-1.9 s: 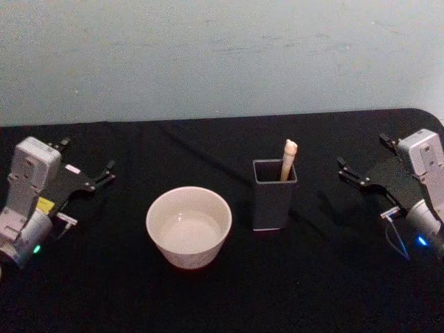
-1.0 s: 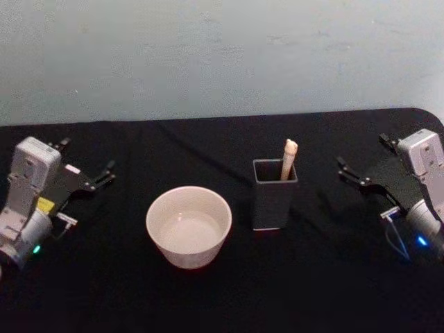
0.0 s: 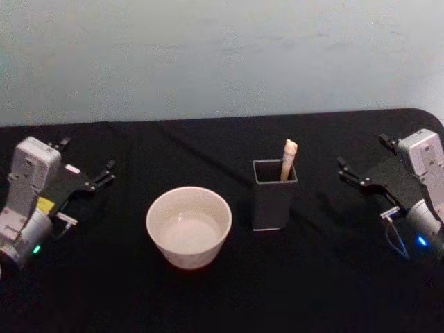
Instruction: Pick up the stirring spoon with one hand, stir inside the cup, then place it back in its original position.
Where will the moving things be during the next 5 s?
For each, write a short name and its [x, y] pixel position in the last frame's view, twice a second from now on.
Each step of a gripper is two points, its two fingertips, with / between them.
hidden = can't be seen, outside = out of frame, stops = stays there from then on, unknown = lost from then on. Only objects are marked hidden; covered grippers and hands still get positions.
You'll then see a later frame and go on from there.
metal spoon with beige handle: [285, 172] [285, 172] [285, 172] [285, 172] [285, 172] [285, 172] [286, 173] [285, 173] [285, 155] [262, 144] [234, 137]
robot's right gripper: [343, 161]/[383, 139] [341, 161]/[380, 139] [320, 162]/[357, 140] [287, 165]/[320, 144] [271, 157]/[304, 138] [273, 156]/[304, 139] [280, 152]/[297, 142] [283, 151]/[290, 146] [282, 133]/[290, 128] [291, 80]/[299, 75] [242, 90]/[250, 83]

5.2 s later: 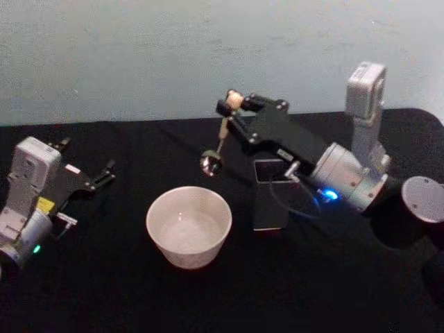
metal spoon with beige handle: [223, 134] [204, 164] [195, 185] [192, 198] [194, 212] [198, 216] [202, 215] [207, 214] [201, 209] [196, 196] [192, 199]
robot's right gripper: [224, 103]/[231, 96] [198, 142]/[205, 134] [187, 165]/[193, 157] [190, 169]/[196, 160] [201, 187]/[206, 178] [176, 190]/[181, 182] [192, 172]/[198, 164] [205, 186]/[211, 178] [183, 199]/[189, 190] [187, 170]/[193, 163] [204, 169]/[210, 161]

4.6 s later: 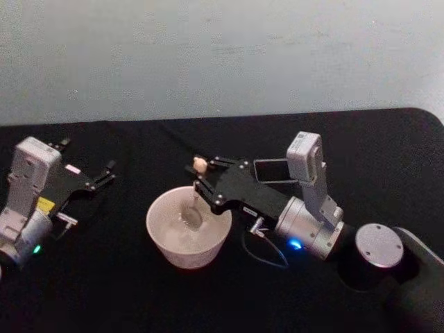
metal spoon with beige handle: [196, 193] [192, 201] [188, 209] [190, 210] [200, 200] [211, 189] [204, 203] [185, 207] [196, 195] [200, 181] [231, 144]
robot's right gripper: [190, 169]/[197, 161] [206, 172]/[213, 164] [193, 196]/[199, 188] [179, 179]/[186, 170] [194, 164]/[201, 157] [206, 166]/[212, 158] [199, 196]/[205, 187] [179, 183]/[185, 174] [191, 167]/[198, 160] [193, 162]/[199, 154] [221, 113]/[228, 104]

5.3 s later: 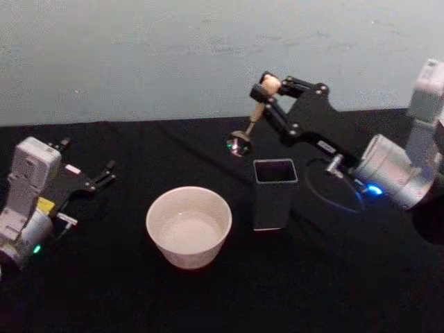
metal spoon with beige handle: [255, 116] [282, 125] [288, 139] [287, 152] [284, 163] [280, 173] [280, 176] [280, 177] [284, 176] stops
robot's right gripper: [258, 88]/[265, 79] [285, 99]/[292, 90] [288, 113]/[295, 105] [284, 129]/[291, 122] [281, 141]/[289, 135] [278, 150]/[286, 145] [278, 156]/[285, 151] [279, 155]/[286, 150] [270, 159]/[291, 144] [265, 163]/[298, 140] [312, 99]/[354, 86]

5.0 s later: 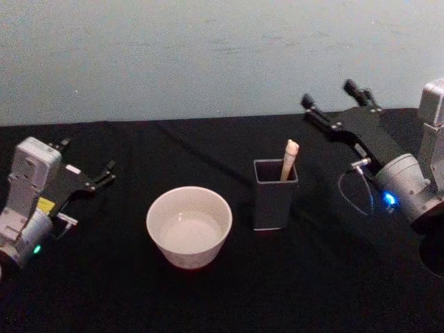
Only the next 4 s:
robot's right gripper: [306, 99]/[347, 85] [310, 153]/[349, 139] [307, 161]/[345, 147] stops

